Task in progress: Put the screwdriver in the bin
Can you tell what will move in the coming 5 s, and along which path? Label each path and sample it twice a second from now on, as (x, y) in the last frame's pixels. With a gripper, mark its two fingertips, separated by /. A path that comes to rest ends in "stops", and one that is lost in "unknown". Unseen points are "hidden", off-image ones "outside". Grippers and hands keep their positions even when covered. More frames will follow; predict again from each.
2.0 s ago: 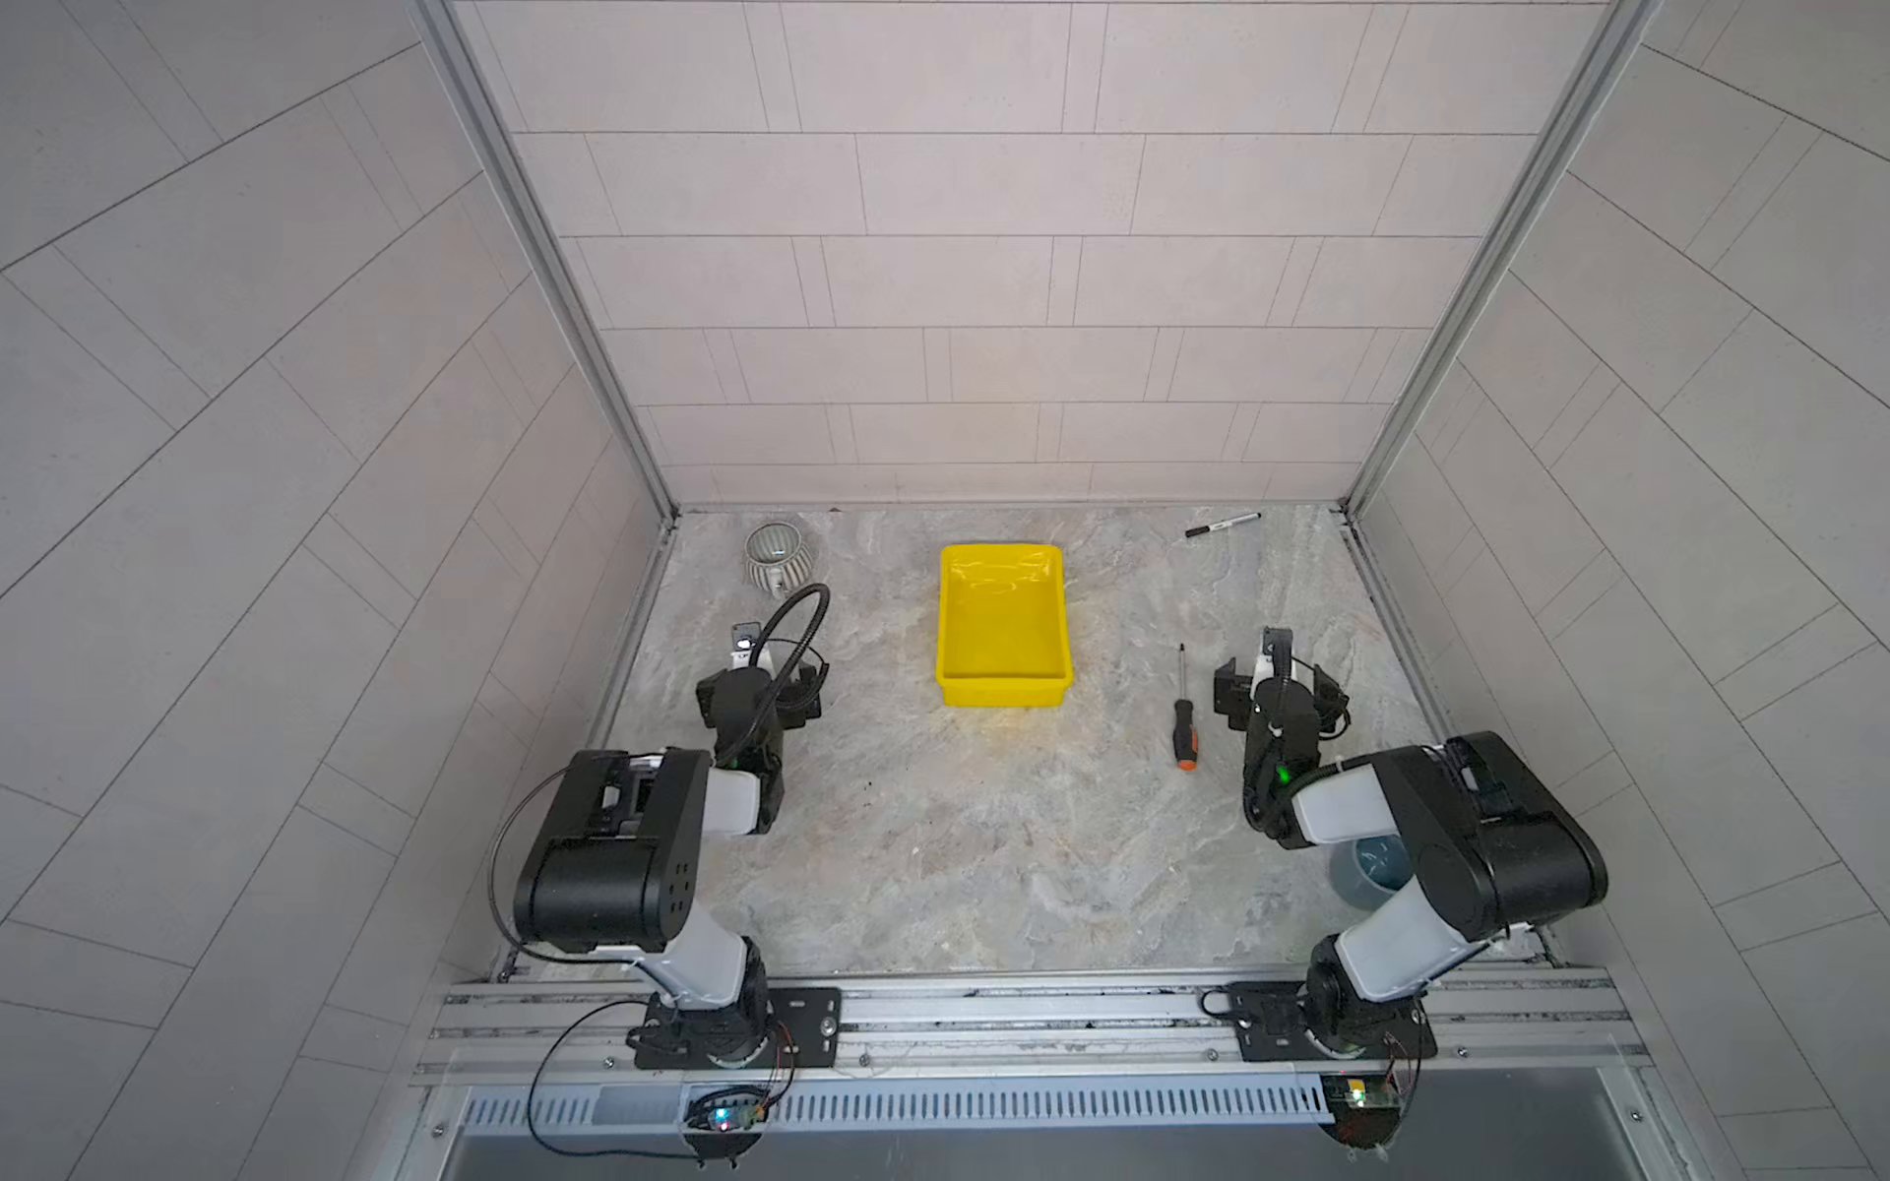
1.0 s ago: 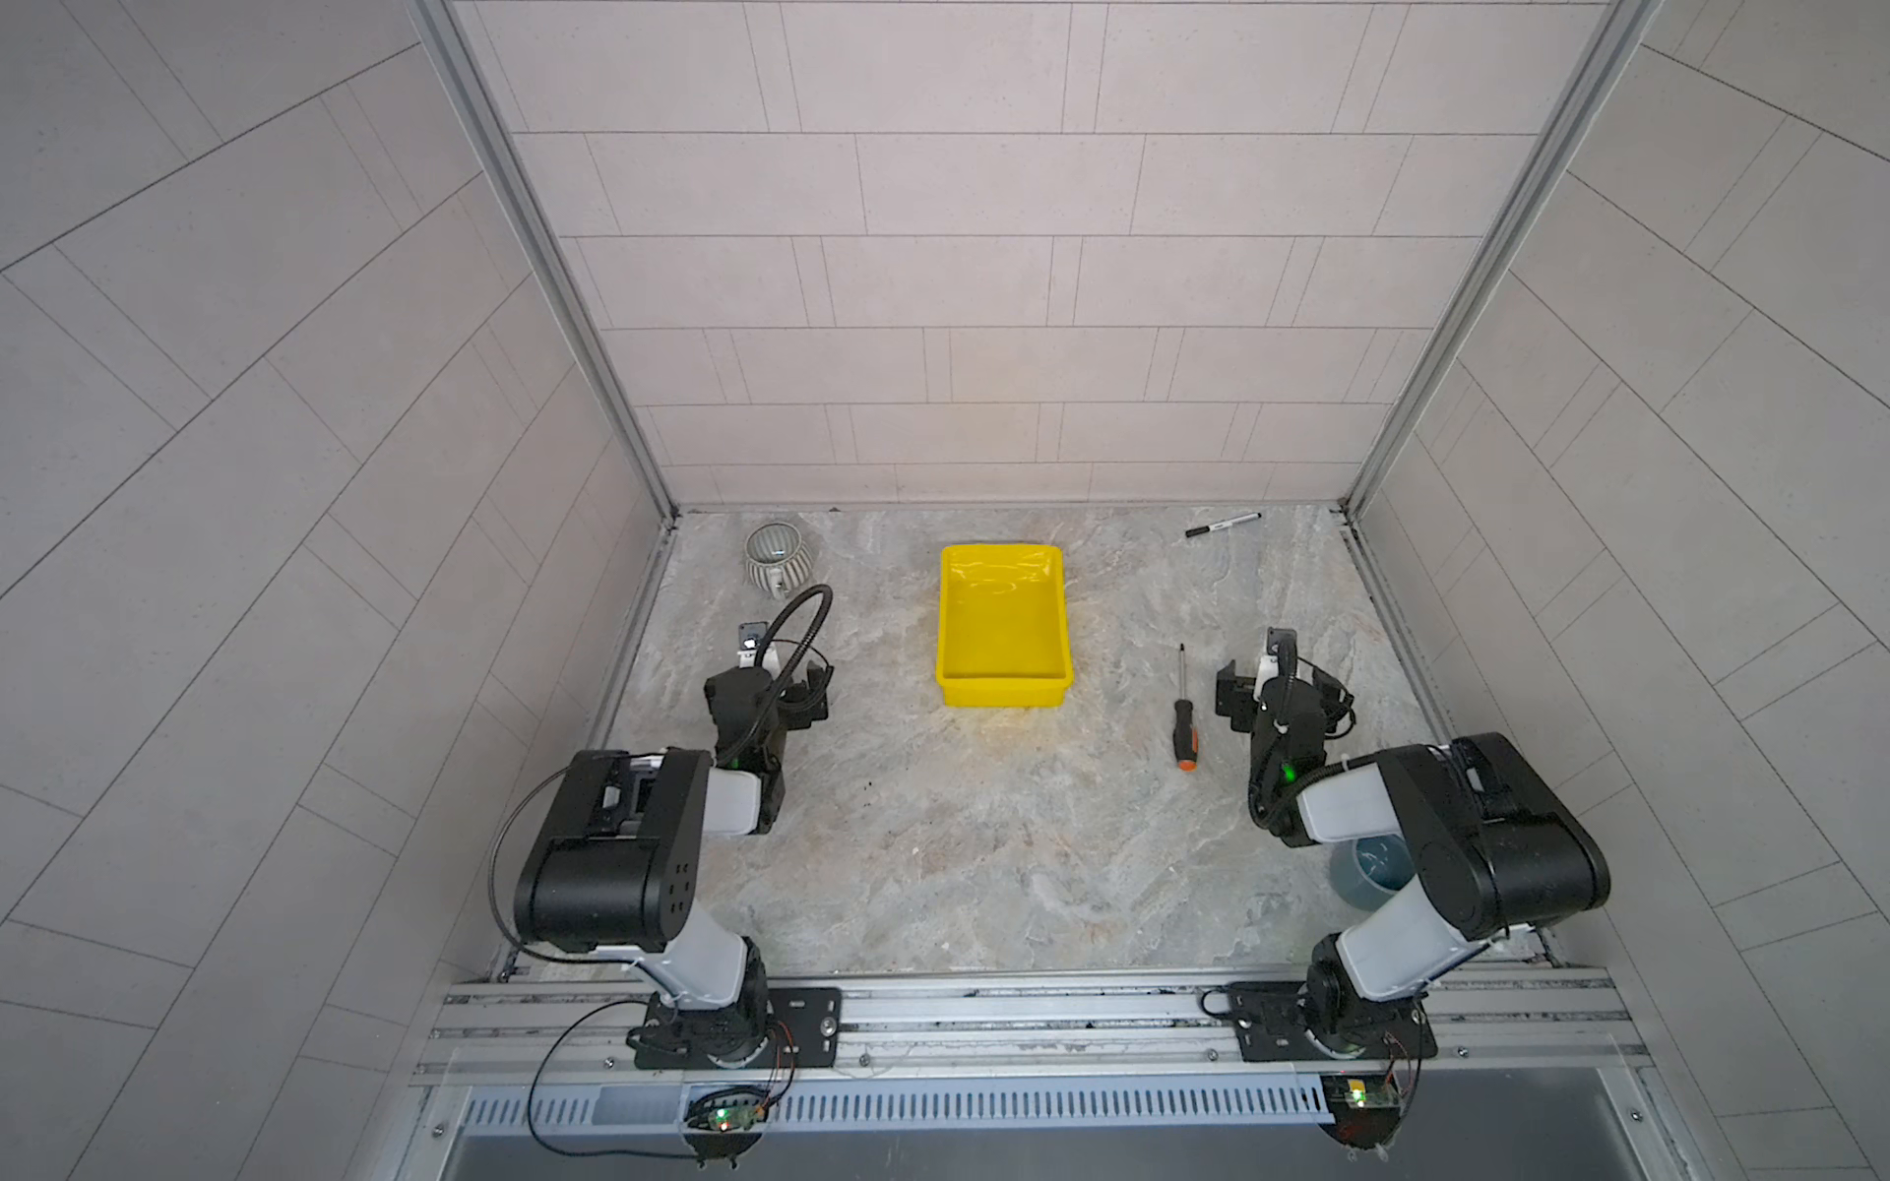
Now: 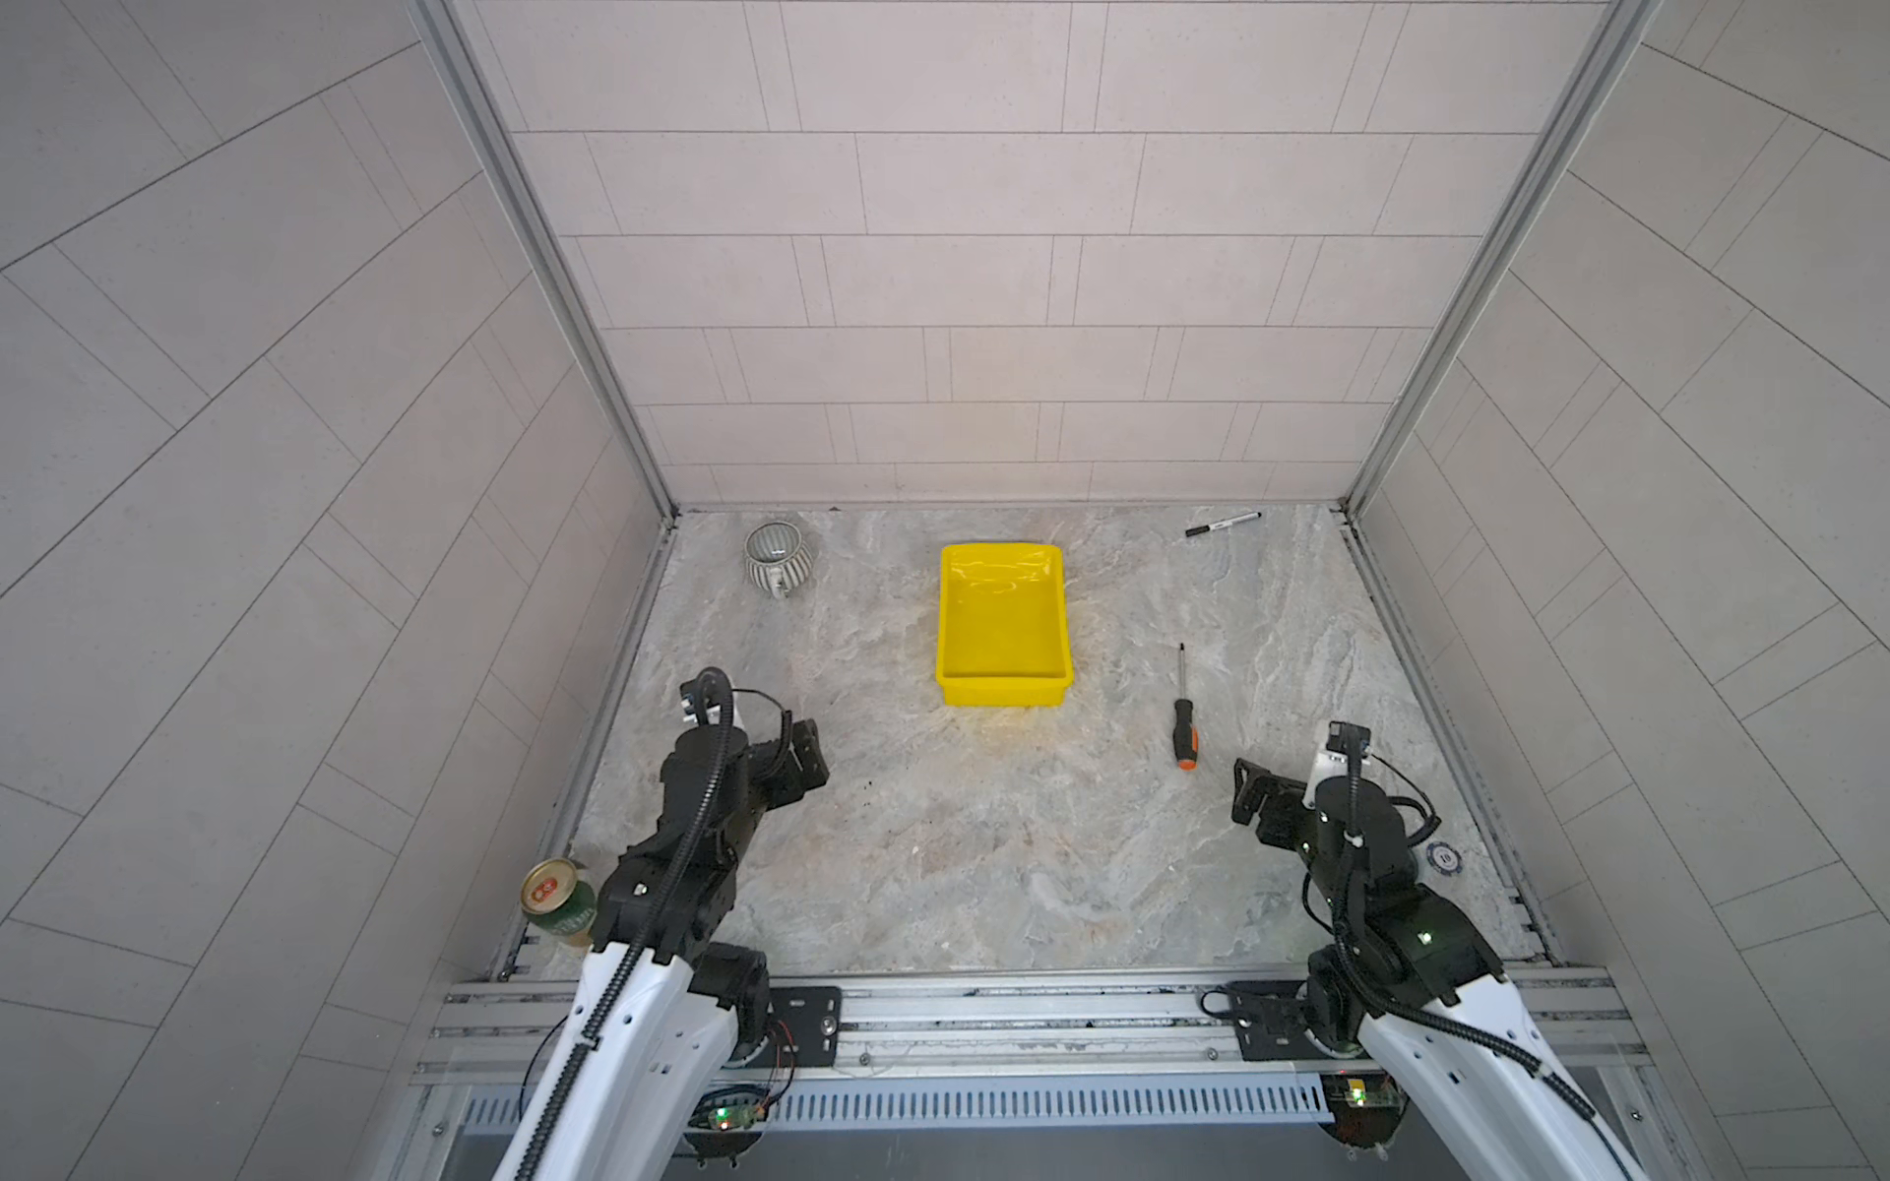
black and orange screwdriver: (1184, 717) (1184, 717) (1184, 717) (1184, 717) (1184, 717) (1187, 717) (1193, 717) hidden hidden (978, 617) (970, 628)
left gripper: (744, 738)/(806, 723) (750, 753)/(812, 744) (729, 756)/(792, 744) (729, 756)/(792, 747) (729, 756)/(792, 747) (729, 756)/(792, 747) (742, 756)/(807, 746) (792, 755)/(869, 743) stops
right gripper: (1240, 762)/(1302, 782) (1232, 768)/(1294, 779) (1178, 717)/(1232, 723) (1170, 729)/(1214, 732) (1170, 735)/(1211, 735) (1175, 738)/(1199, 738) (1173, 725)/(1194, 725) (1105, 675)/(1125, 675) (989, 639)/(1007, 642) (964, 632)/(983, 635) (957, 634)/(992, 638)

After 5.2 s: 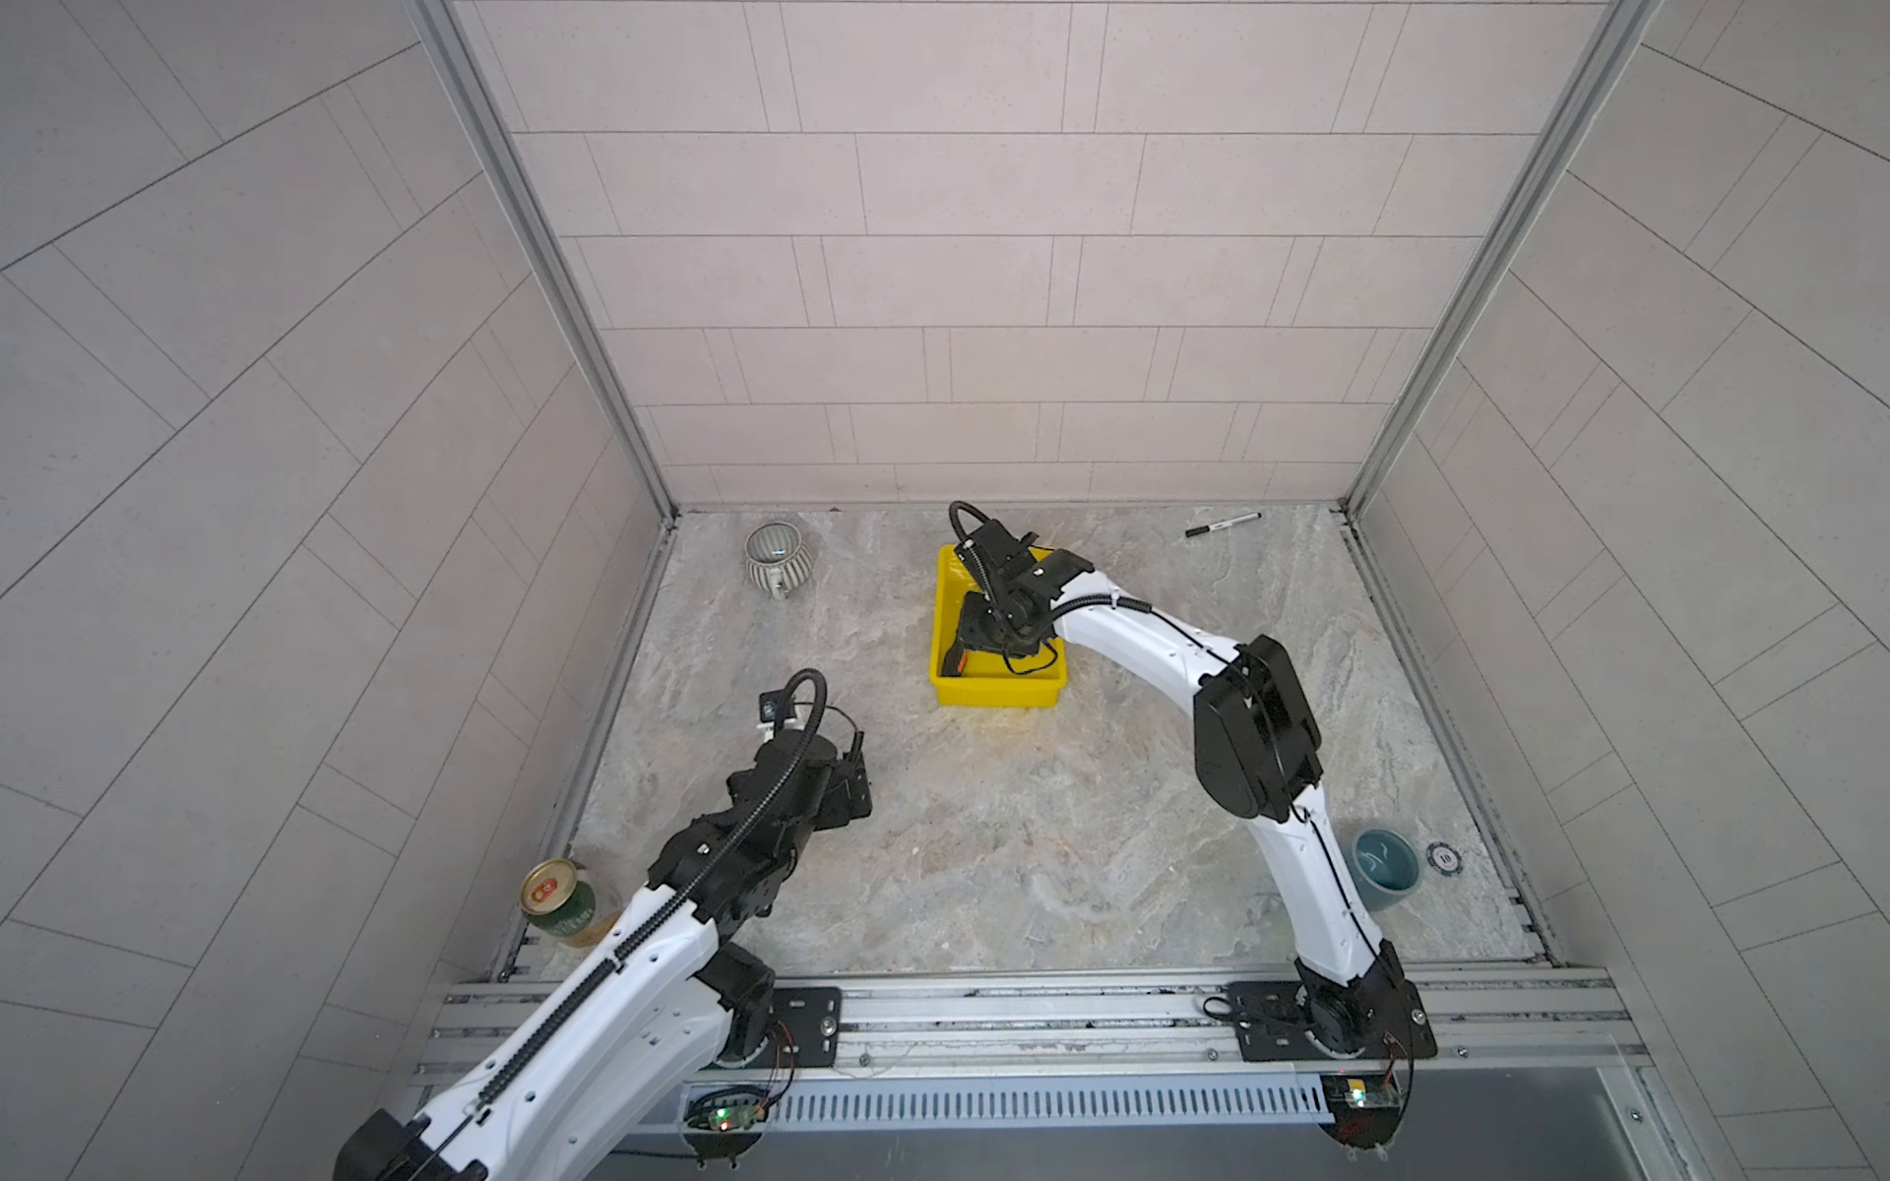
left gripper: (780, 747)/(862, 735) (780, 747)/(862, 735) (780, 744)/(865, 732) (780, 744)/(865, 732) (780, 744)/(865, 732) (780, 744)/(865, 732) (778, 721)/(881, 702) (765, 689)/(886, 673) (750, 681)/(863, 683) (723, 678)/(832, 672) (710, 692)/(818, 685)
right gripper: (954, 635)/(998, 641) (1101, 641)/(1154, 644) (1184, 602)/(1264, 602) (1199, 635)/(1276, 635) (1218, 669)/(1299, 670) (1228, 667)/(1320, 676) stops

